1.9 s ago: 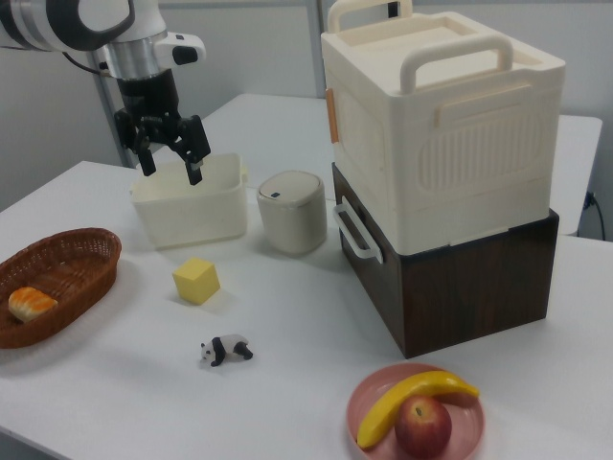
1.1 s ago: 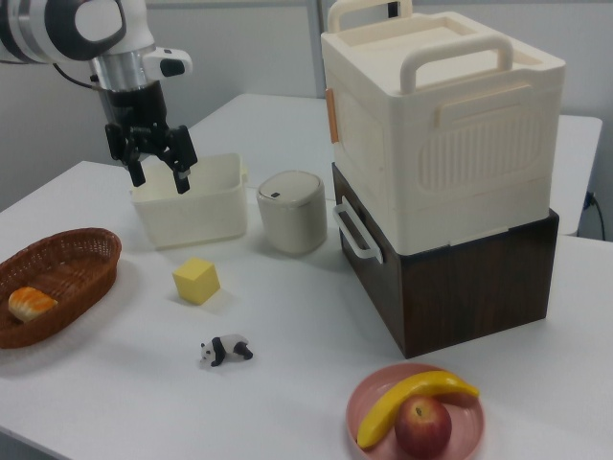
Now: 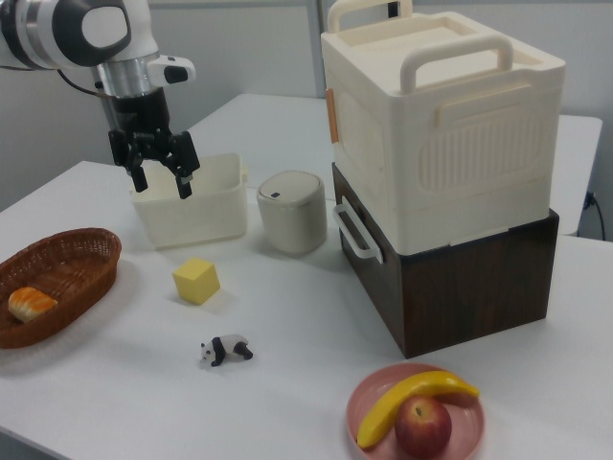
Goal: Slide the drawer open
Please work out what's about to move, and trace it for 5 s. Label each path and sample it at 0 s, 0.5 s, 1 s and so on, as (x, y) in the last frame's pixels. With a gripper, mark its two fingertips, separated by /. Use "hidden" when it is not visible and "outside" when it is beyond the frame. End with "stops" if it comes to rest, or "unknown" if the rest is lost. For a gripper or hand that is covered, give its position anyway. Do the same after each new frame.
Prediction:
gripper: (185, 196)/(145, 191) (185, 196)/(145, 191) (191, 199)/(147, 200) (236, 198)/(189, 211) (295, 198)/(252, 217) (322, 206)/(282, 225) (333, 210)/(294, 230) (344, 211)/(305, 231) (349, 214)/(312, 234) (344, 221)/(329, 231) (342, 223)/(335, 227)

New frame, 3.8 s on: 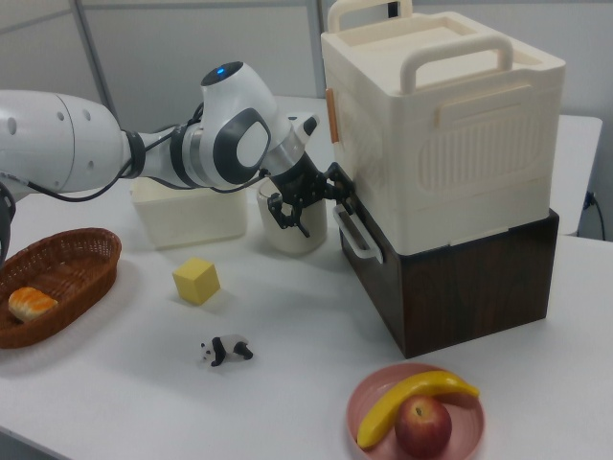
wooden drawer with white handle: (423, 218) (422, 219) (421, 219) (420, 219) (415, 221) (403, 225) (386, 230) (369, 234) stops
gripper: (349, 212)/(309, 234) (345, 221)/(324, 233) (342, 223)/(335, 227) (341, 223)/(335, 227) (338, 224)/(332, 228) (323, 228)/(317, 232) (300, 234)/(294, 237) (280, 242)/(274, 245) (283, 243)/(269, 252) (291, 229)/(250, 253) (282, 236)/(261, 248)

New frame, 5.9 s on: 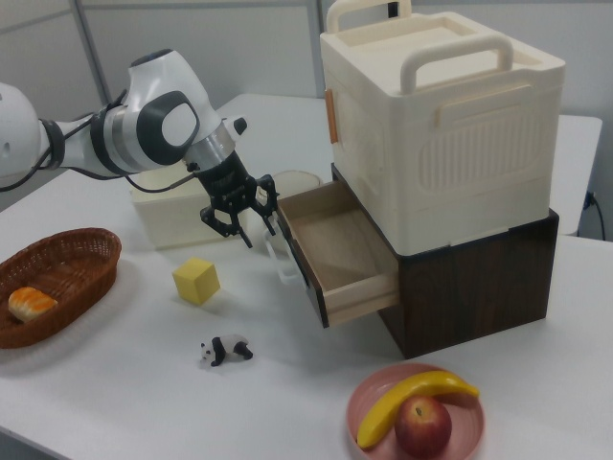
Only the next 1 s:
gripper: (272, 233)/(251, 245) (253, 226)/(224, 237) (207, 193)/(169, 190)

